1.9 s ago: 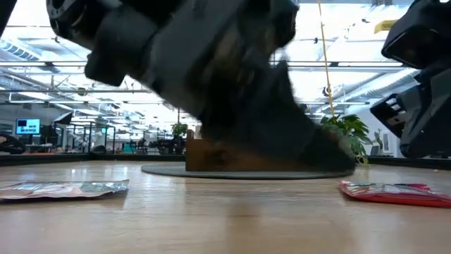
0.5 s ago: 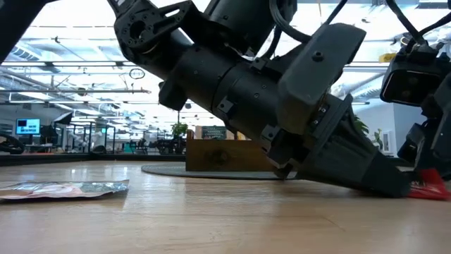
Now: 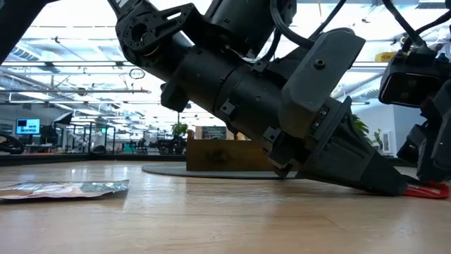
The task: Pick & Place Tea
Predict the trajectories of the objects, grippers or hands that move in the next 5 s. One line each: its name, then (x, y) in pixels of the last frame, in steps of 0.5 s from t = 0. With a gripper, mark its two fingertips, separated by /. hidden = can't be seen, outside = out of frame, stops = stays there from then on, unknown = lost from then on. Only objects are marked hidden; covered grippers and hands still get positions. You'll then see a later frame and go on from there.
red tea packet: (398, 188) (388, 184) (370, 181) (338, 183) (339, 182) (344, 181) (351, 181) (357, 178) (362, 173) (366, 168) (348, 152)
robot's left gripper: (383, 223)/(384, 223) (383, 227)/(385, 228) (390, 223)/(391, 223) (381, 207)/(383, 208) (334, 159)/(334, 159) (331, 202)/(332, 203) (332, 206)/(332, 206) (332, 205)/(333, 206) (332, 205)/(333, 206) (325, 194)/(331, 198) (297, 198)/(301, 203)
robot's right gripper: (448, 210)/(437, 217) (443, 192)/(430, 201) (433, 163)/(421, 172) (423, 167)/(413, 174) (402, 172)/(392, 178) (366, 170)/(361, 177) (356, 186)/(353, 193) (380, 205)/(374, 212) (375, 208)/(374, 208) (362, 163)/(362, 163) (333, 112)/(333, 112)

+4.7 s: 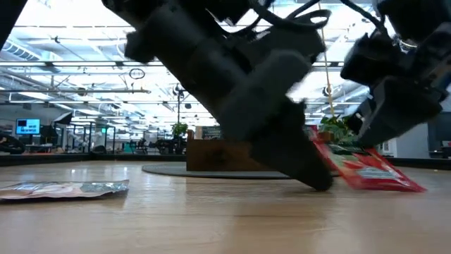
red tea packet: (368, 167) (334, 143) (300, 119) (305, 135) (305, 139) (304, 139) (304, 140) (300, 144) (299, 145) (299, 145) hidden
beige tea packet: (62, 190) (62, 190) (62, 190) (62, 190) (62, 190) (62, 190) (62, 190) (62, 190) (93, 190) (192, 181) (192, 181)
robot's left gripper: (322, 188)/(327, 192) (291, 205)/(294, 212) (290, 201)/(293, 209) (289, 202)/(292, 209) (280, 172)/(282, 177) (130, 73)/(119, 68) (83, 114)/(72, 114) (48, 184)/(39, 190) (108, 205)/(105, 211) (222, 153)/(225, 155) (166, 149)/(168, 151)
robot's right gripper: (355, 151)/(355, 151) (315, 76)/(315, 76) (305, 99)/(305, 99) (310, 121)/(310, 121) (305, 115)/(303, 114) (313, 73)/(307, 78) (315, 125)/(315, 125) (283, 111)/(283, 111) (325, 77)/(316, 82) (324, 149)/(315, 150) (281, 161)/(275, 161)

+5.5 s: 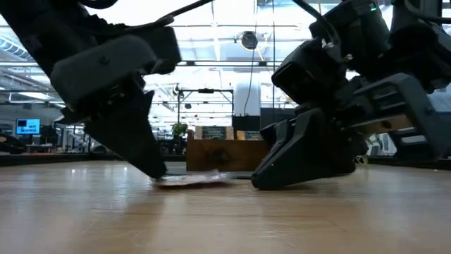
beige tea packet: (194, 180) (231, 168) (239, 162) (222, 153) (213, 155) (208, 160) (204, 163) (206, 167) (206, 167) (213, 166) (222, 165)
robot's left gripper: (161, 176)/(164, 178) (192, 198)/(195, 200) (191, 198)/(194, 200) (190, 194)/(192, 198) (181, 192)/(181, 196) (167, 178)/(166, 182) (162, 155)/(165, 158) (178, 168)/(181, 172) (185, 166)/(188, 170) (164, 168)/(169, 171) (185, 176)/(190, 179)
robot's right gripper: (249, 193)/(248, 192) (241, 191)/(241, 191) (272, 190)/(264, 193) (279, 185)/(270, 210) (282, 191)/(277, 215) (268, 202)/(268, 214) (265, 199)/(264, 210) (256, 194)/(258, 202) (253, 189)/(255, 198) (252, 185)/(252, 194) (249, 182)/(250, 190)

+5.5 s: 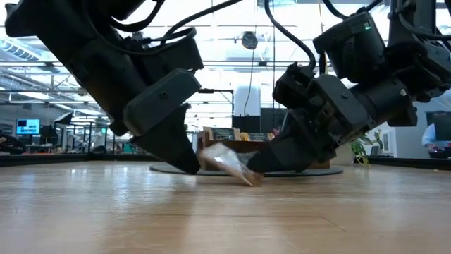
beige tea packet: (230, 164) (232, 136) (247, 91) (231, 118) (229, 133) (227, 138) (226, 140) (225, 143) stops
robot's left gripper: (195, 171)/(200, 173) (186, 168)/(190, 171) (177, 145)/(181, 148) (152, 91)/(155, 92) (149, 95)/(152, 96) (149, 94)/(153, 95) (152, 96)/(156, 96) (158, 98)/(162, 99) (160, 116)/(163, 119) (181, 140)/(186, 142) (191, 149)/(197, 150)
robot's right gripper: (246, 177)/(246, 179) (246, 122)/(246, 122) (260, 82)/(260, 82) (237, 110)/(237, 110) (234, 124)/(234, 124) (230, 121)/(229, 120) (226, 117)/(226, 114) (228, 120)/(228, 116) (262, 91)/(262, 90) (318, 119)/(318, 119) (332, 133)/(332, 133)

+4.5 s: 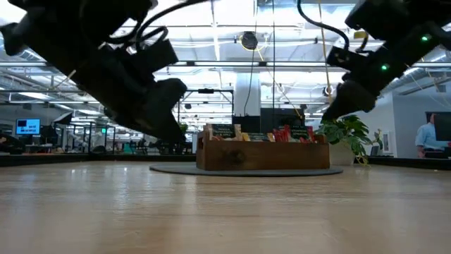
beige tea packet: (224, 144) (224, 144) (224, 144) (223, 144) (215, 144) (209, 137) (207, 136) (206, 143) stops
wooden tea box: (263, 153) (263, 153) (263, 153) (262, 153) (258, 154) (253, 147) (252, 147) (253, 154) stops
robot's left gripper: (181, 140)/(186, 142) (191, 149)/(197, 150) (192, 152)/(197, 152) (192, 152)/(197, 153) (185, 158)/(189, 160) (182, 144)/(187, 145) (174, 146)/(179, 147) (171, 169)/(176, 171) (168, 156)/(172, 159) (158, 162)/(161, 165) (204, 111)/(202, 108)
robot's right gripper: (318, 119)/(318, 119) (332, 133)/(332, 133) (328, 147)/(328, 147) (318, 152)/(318, 152) (316, 164)/(316, 164) (315, 161)/(315, 161) (315, 153)/(315, 153) (323, 165)/(323, 165) (326, 165)/(326, 165) (330, 161)/(330, 161) (443, 126)/(443, 126)

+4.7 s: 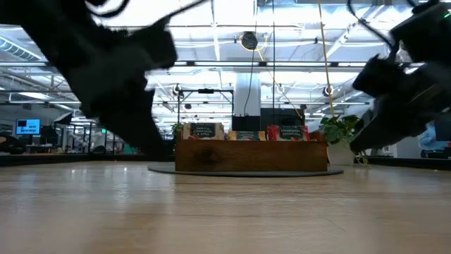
red tea packet: hidden hidden hidden (354, 190) (319, 178) (378, 186) (397, 188) (397, 190) (396, 193) (397, 194) (389, 192)
robot's left gripper: (165, 163)/(168, 165) (207, 100)/(205, 96) (213, 102)/(212, 98) (219, 121)/(219, 117) (312, 143)/(316, 136) (313, 189)/(322, 189) (316, 188)/(324, 189) (329, 185)/(338, 184) (312, 182)/(320, 182) (346, 185)/(356, 184) (325, 186)/(334, 186)
robot's right gripper: (342, 152)/(342, 152) outside outside (410, 215)/(410, 215) (336, 193)/(336, 193) (395, 200)/(395, 200) outside (417, 188)/(417, 188) (446, 217)/(446, 217) (450, 214)/(450, 214) outside

